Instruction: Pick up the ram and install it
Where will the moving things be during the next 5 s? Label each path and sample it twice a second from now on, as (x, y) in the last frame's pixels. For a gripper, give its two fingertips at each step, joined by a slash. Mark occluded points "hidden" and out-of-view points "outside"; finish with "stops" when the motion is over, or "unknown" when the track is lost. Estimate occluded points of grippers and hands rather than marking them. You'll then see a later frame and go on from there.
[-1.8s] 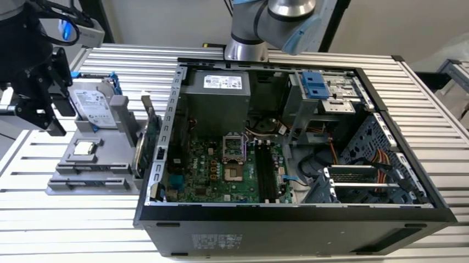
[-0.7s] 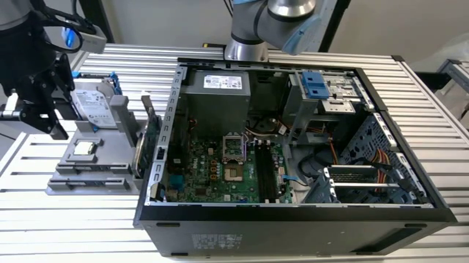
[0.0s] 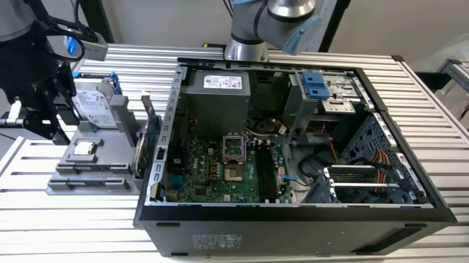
gripper: (74, 108)/(54, 149) (75, 113)/(56, 154) (76, 118)/(57, 159) (77, 120)/(58, 162) (77, 120)/(58, 162) (78, 122)/(59, 164) (78, 125)/(59, 166) (79, 127)/(60, 169) (79, 127)/(60, 169) (80, 128)/(61, 170) (80, 131)/(62, 173)

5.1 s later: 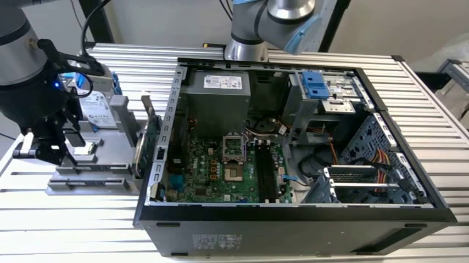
gripper: (81, 131)/(63, 173) (82, 135)/(65, 177) (84, 138)/(67, 180) (86, 142)/(69, 183) (88, 145)/(72, 186) (89, 148)/(73, 189) (90, 151)/(75, 192) (91, 154)/(76, 195) (93, 157)/(77, 197) (94, 159)/(79, 199) (95, 162)/(80, 201)

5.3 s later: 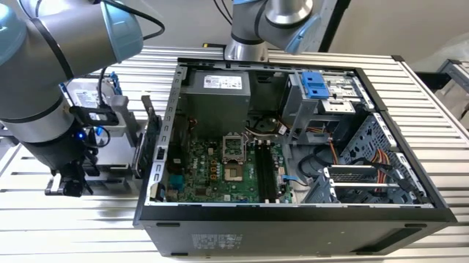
gripper: (95, 163)/(81, 202) (95, 163)/(81, 203) (95, 163)/(81, 203) (96, 164)/(81, 204) (96, 165)/(81, 204) (96, 165)/(82, 204) (96, 165)/(82, 204) (96, 165)/(82, 204) (91, 187)/(91, 187) stops

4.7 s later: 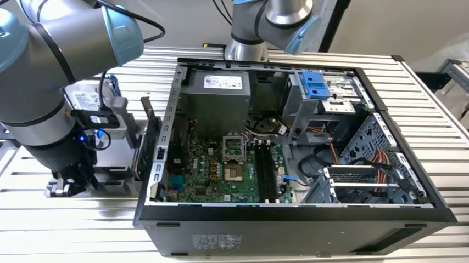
RAM stick: (88, 185) (88, 184) (87, 184) (87, 183) (86, 182) (84, 181) (82, 180) (81, 179) (80, 178) stops
gripper: (92, 187)/(92, 187) (92, 187)/(92, 187) (92, 187)/(92, 187) (91, 186)/(91, 186) (89, 184)/(89, 184) (88, 182)/(88, 182) (87, 181)/(87, 181) stops

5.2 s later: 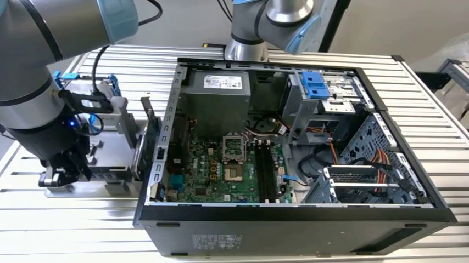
RAM stick: (77, 176) (75, 175) (73, 173) (72, 171) (70, 169) (69, 167) (67, 164) (65, 161) (63, 158) (62, 156) (60, 153)
gripper: (85, 178)/(85, 178) (84, 176)/(84, 176) (83, 175)/(83, 175) (81, 173)/(81, 173) (80, 171)/(80, 171) (78, 168)/(78, 168) (75, 165)/(75, 165) (72, 162)/(72, 162) (71, 160)/(71, 160) (69, 158)/(69, 158) (67, 155)/(67, 155)

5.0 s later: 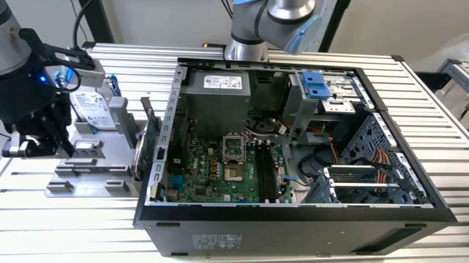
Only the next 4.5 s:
RAM stick: (60, 153) (59, 150) (57, 147) (54, 143) (51, 140) (48, 136) (46, 133) (44, 131) (43, 129) (42, 128)
gripper: (67, 155)/(67, 155) (65, 151)/(65, 151) (62, 148)/(62, 148) (60, 145)/(60, 145) (57, 141)/(57, 141) (54, 137)/(54, 137) (52, 134)/(52, 134) (50, 132)/(50, 132) (48, 130)/(48, 130) (47, 128)/(47, 128)

